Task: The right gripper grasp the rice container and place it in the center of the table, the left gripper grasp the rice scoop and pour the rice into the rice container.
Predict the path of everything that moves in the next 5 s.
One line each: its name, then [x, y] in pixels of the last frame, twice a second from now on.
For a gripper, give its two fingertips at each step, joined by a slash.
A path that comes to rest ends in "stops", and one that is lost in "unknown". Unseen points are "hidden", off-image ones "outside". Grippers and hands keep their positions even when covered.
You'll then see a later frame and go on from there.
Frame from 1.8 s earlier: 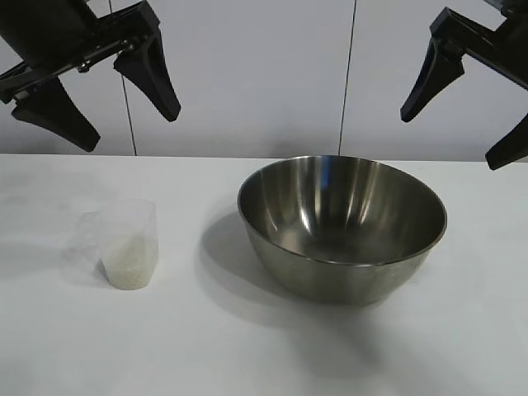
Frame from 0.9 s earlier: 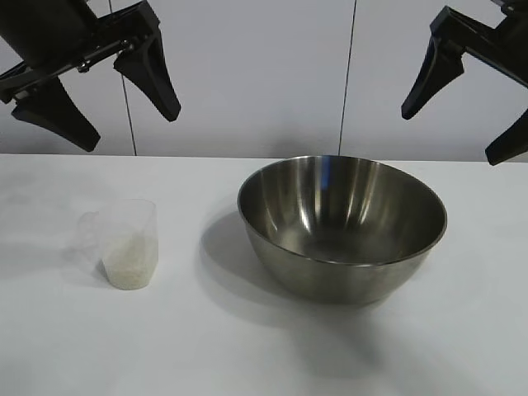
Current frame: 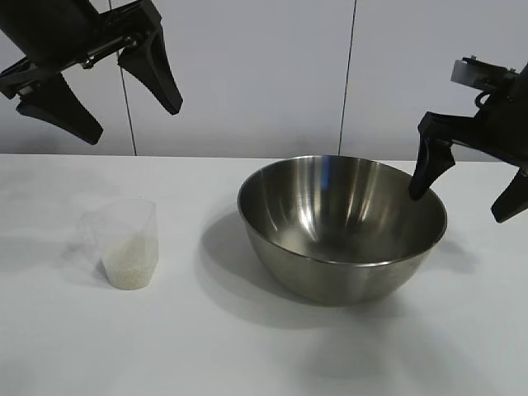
stainless steel bowl: [342, 229] [342, 229] [340, 229] [333, 220] [318, 202] [303, 202] [295, 221] [287, 239] stops
right gripper: [414, 198]/[497, 219] [396, 215]/[475, 239] [392, 232]/[440, 244] [391, 235]/[411, 238] [383, 215]/[398, 218] [362, 206]/[386, 210] [344, 218]/[390, 224] [325, 230]/[393, 239] [330, 145]/[408, 161] [366, 124]/[446, 141] [472, 85]/[501, 105]

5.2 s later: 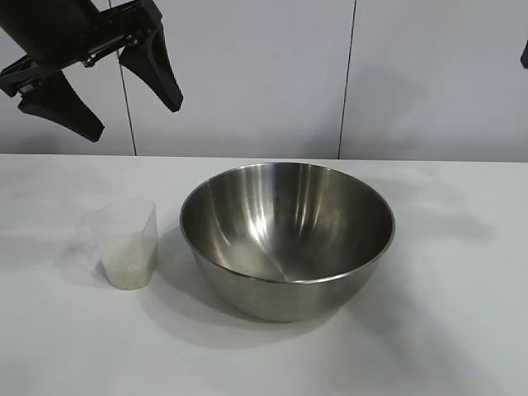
left gripper: [97, 139]/[177, 110] [97, 138]/[177, 110] [97, 138]/[177, 110] [97, 137]/[176, 111] [97, 137]/[176, 111] [97, 137]/[176, 111] [97, 137]/[176, 111] [98, 136]/[176, 110] [100, 108]/[175, 89] [68, 14]/[140, 14] [36, 6]/[96, 9]

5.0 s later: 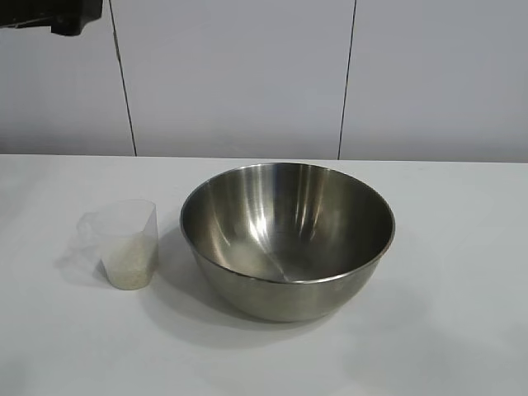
left gripper: [37, 7]/[97, 10] [20, 3]/[80, 3] [13, 80]/[71, 88] [5, 156]/[61, 172] [0, 219]/[64, 243] [10, 213]/[83, 239] [17, 211]/[92, 239] [23, 226]/[95, 253] [27, 214]/[97, 239] [34, 218]/[98, 243] [43, 216]/[104, 239]

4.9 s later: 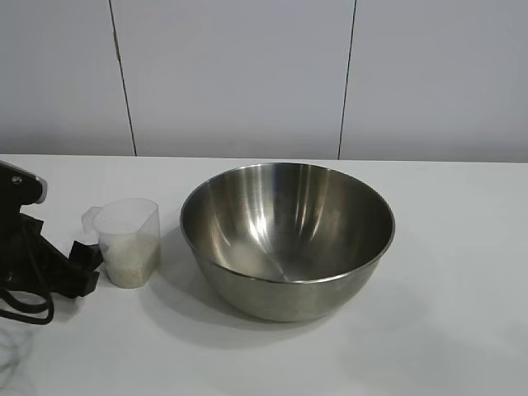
clear plastic rice scoop: [126, 241] [136, 238] [125, 233] [112, 230] [107, 183] [150, 126] [230, 91] [269, 117] [291, 141] [302, 132] [311, 122]
left gripper: [42, 223]/[103, 247] [48, 195]/[106, 218] [63, 200]/[92, 214] [75, 205]/[82, 211] [72, 156]/[78, 162] [122, 91]/[127, 98] [218, 44]/[223, 51] [275, 68]/[278, 75] [313, 94]/[317, 101] [333, 89]/[336, 95] [348, 79]/[353, 85]

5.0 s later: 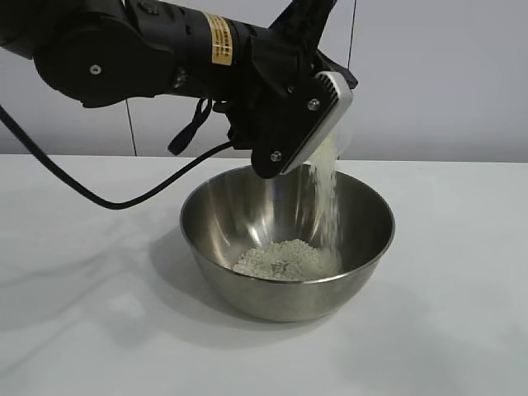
clear plastic rice scoop: [311, 122] [308, 125] [297, 132] [333, 124] [365, 108] [358, 73] [252, 82] [183, 129] [120, 167] [110, 202] [110, 236]
left gripper: [348, 79]/[353, 85] [347, 82]/[352, 89] [334, 97]/[338, 105] [347, 77]/[351, 85] [354, 55]/[358, 63] [321, 35]/[326, 41] [217, 51]/[223, 57] [146, 100]/[153, 107] [80, 142]/[87, 149] [73, 175]/[80, 182] [77, 208]/[83, 215]

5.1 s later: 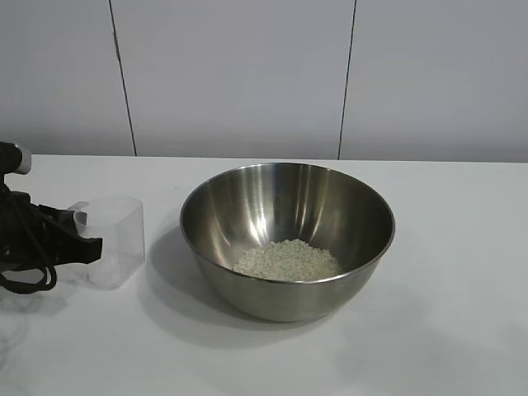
clear plastic rice scoop: [111, 241] [120, 243] [126, 244] stops
left gripper: [78, 213]/[84, 219] [86, 217]/[94, 223] [65, 211]/[96, 221] [21, 199]/[93, 214] outside outside outside outside outside outside outside

